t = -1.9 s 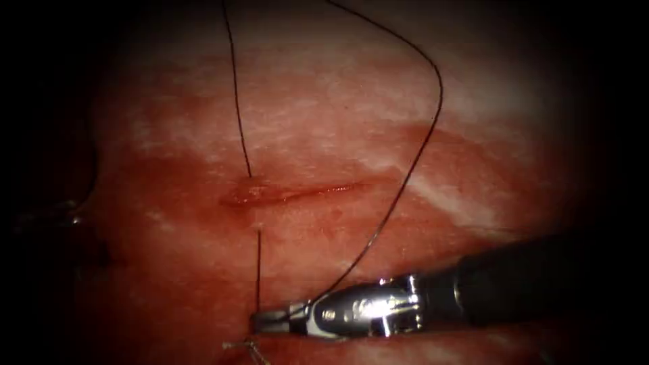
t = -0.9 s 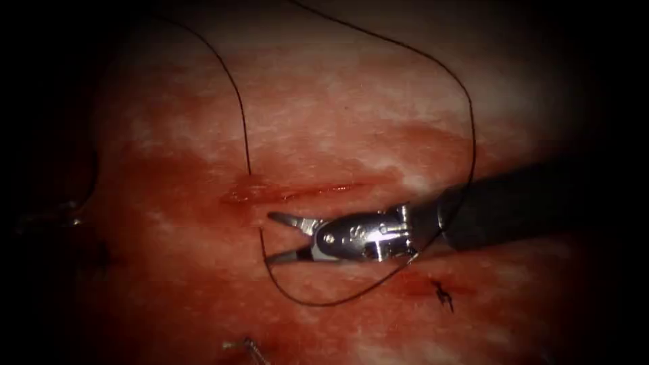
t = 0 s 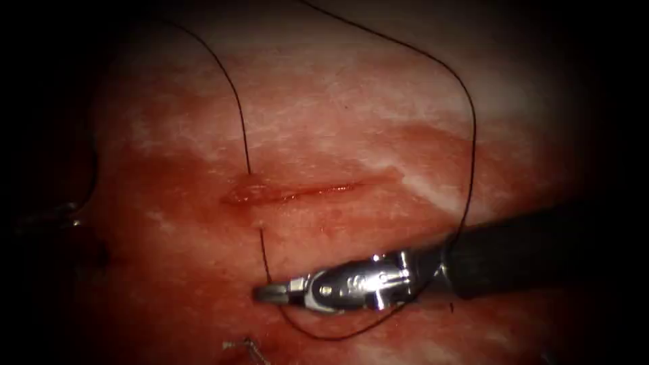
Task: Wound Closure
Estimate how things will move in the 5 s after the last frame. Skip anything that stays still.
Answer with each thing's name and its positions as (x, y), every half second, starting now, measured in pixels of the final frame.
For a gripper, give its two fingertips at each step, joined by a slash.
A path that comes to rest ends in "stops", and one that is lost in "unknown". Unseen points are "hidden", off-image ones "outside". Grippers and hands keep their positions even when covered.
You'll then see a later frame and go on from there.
black suture thread: (345, 164) (345, 164) (344, 161) (341, 151) (334, 138) (330, 148) (345, 174) (348, 170) (336, 148) (324, 127) (319, 137)
right gripper: (253, 291)/(253, 298) (261, 255)/(259, 285) (269, 223)/(264, 270) (267, 214)/(263, 258) (257, 241)/(255, 267) (257, 324)/(258, 328) (268, 297)/(268, 325) (267, 251)/(267, 289) (255, 248)/(254, 272) (242, 245)/(242, 254) (248, 308)/(248, 318)

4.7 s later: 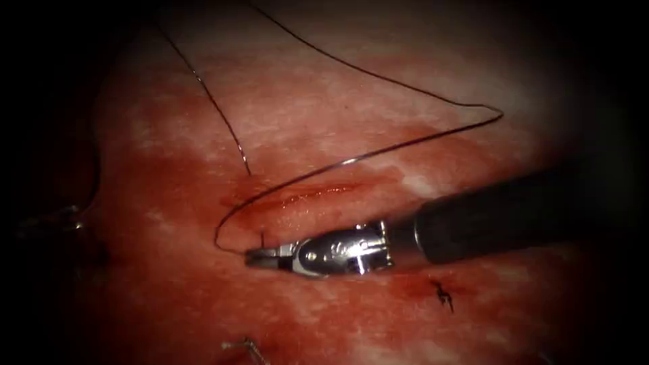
black suture thread: (324, 127) (330, 137) (352, 138) (360, 142) (352, 141) (311, 138) (330, 188) (350, 188) (375, 188) (350, 177) (350, 177)
curved suture needle: (95, 181) (94, 181) (94, 181) (95, 181) (95, 182) (94, 182) (94, 182) (94, 182) (96, 182) (113, 184) (114, 184)
left gripper: (79, 208)/(82, 225) (78, 208)/(81, 225) (78, 208)/(81, 225) (78, 208)/(81, 225) (79, 209)/(82, 226) (78, 209)/(81, 227) (78, 209)/(81, 227) (79, 210)/(82, 227) (81, 210)/(84, 227) (97, 215)/(100, 230) (98, 216)/(101, 231)
right gripper: (245, 253)/(245, 263) (254, 312)/(256, 334) (267, 299)/(272, 346) (273, 222)/(269, 268) (262, 230)/(260, 270) (263, 272)/(263, 290) (275, 363)/(276, 364) (273, 330)/(279, 364) (354, 205)/(345, 254) (308, 132)/(291, 162) (256, 125)/(244, 144)

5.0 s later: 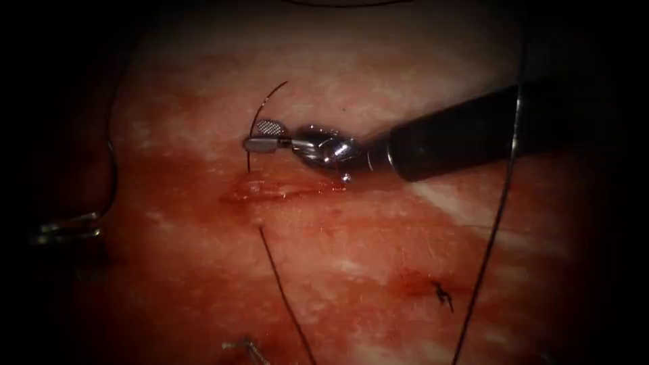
black suture thread: (350, 177) (330, 177) (304, 174) (303, 169) (291, 167) (269, 173) (260, 177) (262, 177) (265, 176) stops
curved suture needle: (114, 184) (111, 185) (111, 185) (116, 179) (130, 149) (264, 119) (348, 111) (350, 109) (357, 106) (363, 103) (362, 103)
left gripper: (98, 216)/(101, 231) (94, 217)/(98, 232) (95, 216)/(99, 232) (100, 211)/(103, 227) (117, 176)/(119, 190) (104, 159)/(113, 201) (121, 198)/(129, 270) (199, 258)/(201, 319) (256, 297)/(254, 341) (290, 323)/(283, 358) (308, 351)/(303, 360)
right gripper: (256, 125)/(244, 144) (236, 129)/(234, 135) (242, 140)/(240, 147) (246, 128)/(239, 155) (269, 131)/(259, 171) (289, 144)/(280, 186) (299, 151)/(291, 193) (305, 157)/(296, 197) (304, 158)/(295, 199) (303, 159)/(294, 200) (301, 165)/(294, 208)

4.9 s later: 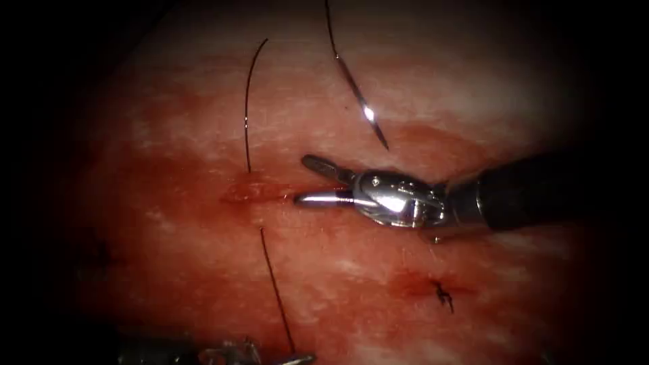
black suture thread: (269, 172) (266, 172) (264, 172) (259, 170) (255, 168) (248, 167) (259, 162) (269, 157) (275, 157) stops
curved suture needle: (364, 103) (355, 102) (357, 100) (353, 100) (349, 100) (349, 100) (346, 111) (348, 111) (349, 111) (352, 111) (356, 112)
left gripper: (313, 357)/(307, 364) (288, 330)/(288, 342) (282, 298)/(282, 310) (265, 287)/(270, 329) (249, 276)/(258, 347) (204, 265)/(226, 355) (200, 292)/(201, 307) (171, 213)/(173, 226) (192, 199)/(194, 212) (211, 192)/(213, 204) (221, 197)/(222, 208)
right gripper: (302, 159)/(294, 201) (295, 189)/(292, 236) (256, 242)/(266, 291) (263, 228)/(269, 260) (270, 214)/(272, 229) (283, 196)/(284, 205) (280, 201)/(281, 211) (321, 189)/(319, 243) (287, 193)/(286, 217) (262, 196)/(261, 206) (252, 186)/(250, 212)

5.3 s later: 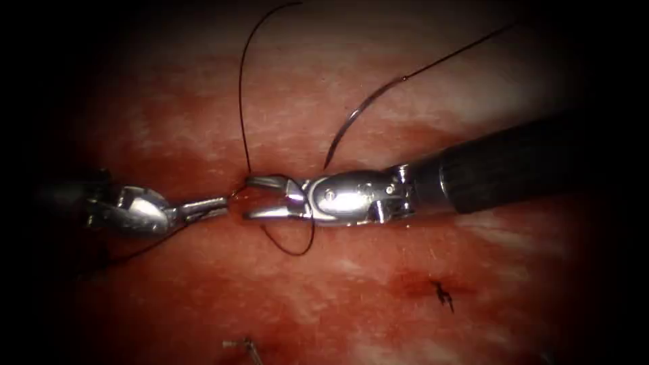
black suture thread: (279, 162) (279, 146) (278, 165) (274, 176) (274, 170) (274, 165) (277, 166) (279, 162) (278, 157) (274, 157) (274, 149)
left gripper: (227, 200)/(228, 211) (232, 217)/(234, 228) (240, 249)/(242, 261) (251, 245)/(252, 258) (257, 202)/(257, 215) (264, 160)/(263, 171) (255, 158)/(254, 169) (250, 177)/(250, 188) (251, 188)/(251, 199) (250, 173)/(251, 184) (250, 155)/(251, 165)
right gripper: (246, 180)/(243, 216) (243, 163)/(237, 214) (242, 156)/(233, 205) (233, 165)/(225, 213) (230, 173)/(222, 222) (226, 181)/(219, 231) (237, 173)/(232, 224) (253, 154)/(242, 195) (262, 138)/(246, 165) (261, 131)/(246, 146) (267, 117)/(251, 129)

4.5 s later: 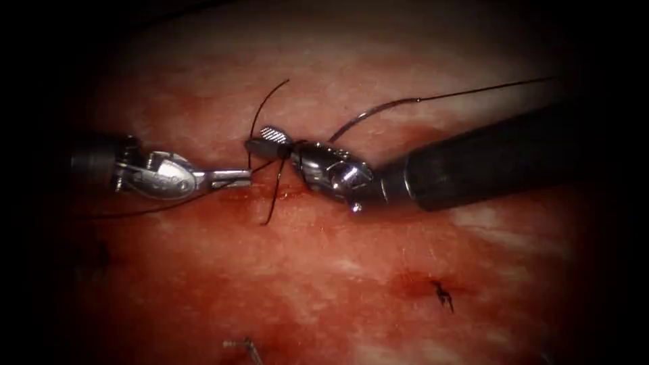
black suture thread: (274, 157) (274, 149) (274, 145) (273, 144) (272, 143) (268, 143) (255, 147) (249, 149) (247, 156) (247, 164) (249, 171)
curved suture needle: (361, 118) (357, 121) (330, 121) (331, 117) (332, 114) stops
left gripper: (250, 173)/(251, 184) (250, 155)/(251, 165) (250, 143)/(250, 153) (240, 137)/(240, 147) (229, 131)/(230, 142) (218, 113)/(219, 124) (209, 53)/(210, 64) (210, 13)/(211, 20) (210, 0)/(211, 0) stops
right gripper: (261, 131)/(246, 146) (267, 117)/(251, 129) (263, 113)/(246, 123) (258, 117)/(247, 126) (253, 122)/(247, 128) (248, 133)/(246, 138) (248, 171)/(246, 177) (254, 206)/(252, 213) (260, 238)/(258, 245) (269, 279)/(266, 286) (271, 298)/(268, 305)

